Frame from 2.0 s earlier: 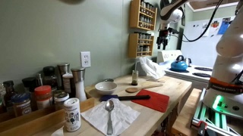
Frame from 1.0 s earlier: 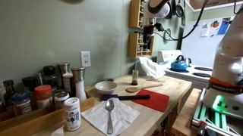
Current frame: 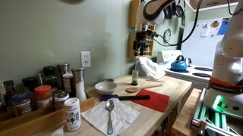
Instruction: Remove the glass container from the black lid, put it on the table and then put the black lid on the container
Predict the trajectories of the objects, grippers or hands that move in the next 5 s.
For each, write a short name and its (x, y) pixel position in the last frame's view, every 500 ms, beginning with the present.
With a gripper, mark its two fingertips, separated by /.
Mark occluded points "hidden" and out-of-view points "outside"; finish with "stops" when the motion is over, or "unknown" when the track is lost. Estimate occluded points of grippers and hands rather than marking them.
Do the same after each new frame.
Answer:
small glass container: (135, 77) (135, 77) (135, 77) (135, 77) (135, 77) (135, 77) (135, 77) (134, 77) (132, 76) (129, 75) (127, 77)
gripper: (141, 56)/(136, 56) (139, 61)/(133, 62) (140, 64)/(134, 65) (139, 69)/(133, 70) (139, 72)/(133, 74) (139, 74)/(133, 75) (138, 75)/(134, 76) (137, 74)/(133, 75) (134, 68)/(130, 69) (131, 72)/(128, 73) (128, 74)/(125, 76)

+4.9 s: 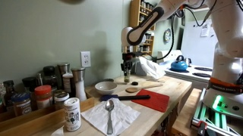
black lid: (135, 83) (135, 83) (135, 83) (135, 83) (135, 83) (135, 83) (135, 83) (135, 83) (135, 83) (135, 80) (134, 74)
gripper: (129, 74)/(126, 76) (128, 75)/(125, 77) (128, 72)/(123, 74) (134, 68)/(128, 70) (137, 74)/(133, 77) (137, 79)/(133, 82) (137, 81)/(133, 84) (137, 81)/(133, 84) (136, 82)/(134, 85) (136, 83)/(134, 85) (135, 77)/(133, 79)

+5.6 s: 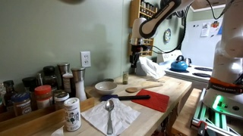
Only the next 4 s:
black lid: (134, 66) (129, 67) (127, 70) (126, 70) (126, 71) stops
gripper: (135, 66)/(132, 68) (130, 67)/(128, 68) (129, 70)/(127, 72) (128, 70)/(125, 71) (127, 70)/(124, 72) (127, 71)/(124, 72) (127, 71)/(124, 73) (127, 71)/(124, 73) (128, 70)/(123, 72)

